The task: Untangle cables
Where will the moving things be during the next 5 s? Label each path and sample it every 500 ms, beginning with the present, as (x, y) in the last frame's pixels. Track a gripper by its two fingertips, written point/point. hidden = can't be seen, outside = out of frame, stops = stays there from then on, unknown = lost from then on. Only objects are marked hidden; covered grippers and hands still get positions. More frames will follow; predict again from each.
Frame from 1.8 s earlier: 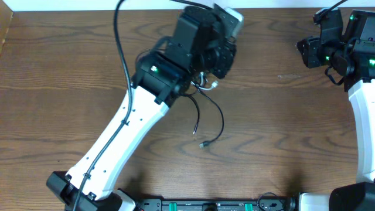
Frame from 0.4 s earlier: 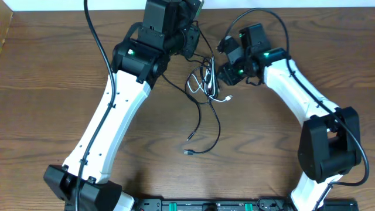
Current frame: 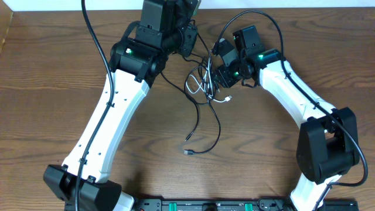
white cable: (207, 84) (207, 84) (207, 84) (207, 84) (207, 84) (207, 84) (209, 83) (215, 83) (220, 82) (232, 76) (255, 63)
long black USB cable: (196, 93) (196, 93) (196, 93) (196, 93) (196, 93) (196, 93) (197, 92) (199, 89) (201, 86) (208, 78) (224, 65)
short black cable: (202, 80) (202, 80) (202, 80) (202, 80) (202, 80) (202, 80) (205, 79) (213, 76) (221, 72) (243, 67) (287, 58)
robot's left gripper: (188, 25)/(189, 26) (188, 25)/(189, 26) (188, 25)/(189, 26) (188, 25)/(189, 26) (188, 25)/(189, 26) (188, 25)/(189, 26) (188, 25)/(189, 26) (188, 25)/(189, 26) (188, 25)/(189, 26) (188, 25)/(189, 26) (180, 22)/(181, 23)
robot's right gripper: (214, 78)/(223, 71) (214, 72)/(223, 65) (214, 72)/(224, 64) (208, 77)/(217, 69) (208, 78)/(216, 71) (209, 82)/(218, 75) (208, 85)/(216, 78) (209, 86)/(211, 84) (225, 75)/(225, 75) (285, 42)/(285, 42) (351, 43)/(351, 43)

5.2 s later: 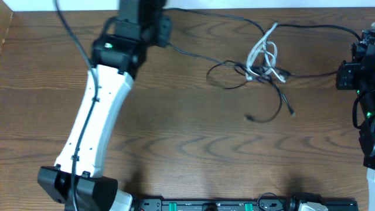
white cable: (264, 57) (244, 51) (235, 57) (211, 68) (197, 73) stops
long black USB cable: (230, 59) (185, 42) (173, 45) (174, 59) (180, 69) (184, 70) stops
short black cable: (305, 54) (300, 46) (296, 47) (260, 70) (236, 80) stops
robot's left gripper: (155, 17)/(156, 17) (103, 15)/(105, 15) (88, 17)/(89, 17) (124, 15)/(125, 15) (167, 20)/(168, 21) (187, 27)/(188, 27) stops
robot's right gripper: (357, 44)/(357, 44) outside outside (352, 45)/(360, 45) (276, 50)/(291, 45) (222, 77)/(231, 72) (219, 79)/(228, 74) (220, 80)/(229, 76) (217, 82)/(226, 79) (218, 78)/(228, 76) (221, 77)/(231, 75)

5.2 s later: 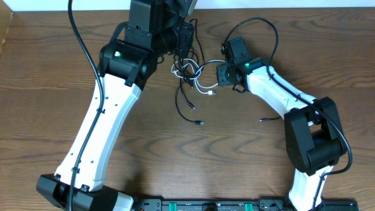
robot's right gripper: (220, 76)/(230, 75) (222, 77)/(223, 77) (223, 73)/(223, 73) (268, 48)/(268, 48) (261, 53)/(273, 51) (234, 68)/(243, 65) (222, 76)/(230, 73) (212, 80)/(220, 77) (214, 76)/(222, 74) (222, 72)/(230, 69) (221, 73)/(228, 71)

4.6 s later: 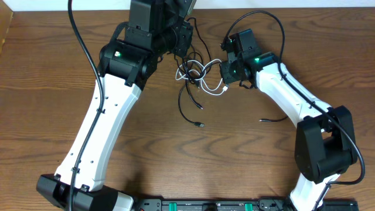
white cable: (202, 76) (202, 76) (202, 76) (202, 77) (212, 75) (247, 72) (280, 70) (287, 63) (294, 77) (300, 90) (274, 87)
long black USB cable: (189, 71) (189, 71) (189, 71) (189, 71) (193, 70) (205, 66) (214, 61) (190, 46) (171, 62) (152, 77) (161, 85)
short black cable: (237, 79) (237, 79) (237, 79) (237, 79) (241, 79) (257, 82) (271, 84) (249, 62) (229, 71) (208, 80) (204, 83)
robot's left gripper: (187, 24)/(188, 25) (187, 24)/(188, 24) (187, 24)/(188, 24) (186, 24)/(187, 24) (186, 23)/(187, 24) (179, 21)/(180, 21) (144, 19)/(145, 19) (89, 18)/(90, 19) (42, 29)/(43, 29) (64, 25)/(65, 25) (129, 19)/(130, 19)
robot's right gripper: (223, 72)/(230, 70) (220, 73)/(228, 71) (217, 74)/(225, 72) (218, 80)/(218, 80) (236, 75)/(236, 75) (285, 54)/(285, 54) (347, 61)/(347, 61) (370, 67)/(370, 67) outside outside (333, 62)/(340, 64)

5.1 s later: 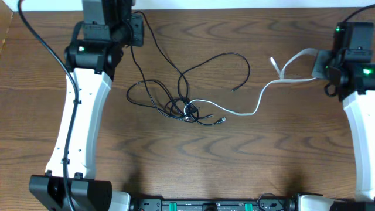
white cable: (267, 86) (234, 96) stops
robot's left gripper: (135, 19)/(136, 20) (155, 23)/(156, 23) (160, 23)/(161, 23) stops
robot's right gripper: (325, 62)/(334, 64) (265, 69)/(279, 68) (219, 93)/(230, 88) (205, 107)/(215, 103) (211, 108)/(221, 104) (212, 99)/(222, 94) (218, 89)/(228, 84) (223, 97)/(232, 93) (221, 101)/(231, 98) (225, 105)/(227, 105) (229, 99)/(229, 99)

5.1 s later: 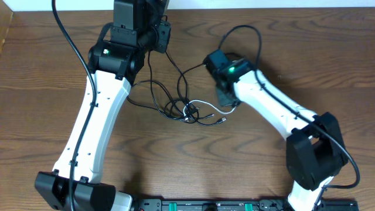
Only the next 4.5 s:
white cable: (236, 96) (289, 80) (296, 80) (282, 86) stops
long black USB cable: (169, 91) (206, 74) (212, 67) (203, 67) stops
short black cable: (204, 84) (250, 70) (258, 64) (247, 65) stops
robot's right gripper: (236, 97)/(236, 97) (301, 62)/(301, 62) (358, 56)/(358, 56) (329, 57)/(340, 59) (279, 64)/(292, 63) (259, 76)/(269, 75) (251, 82)/(261, 80) (251, 87)/(261, 86) (251, 94)/(261, 93) (253, 102)/(262, 101)

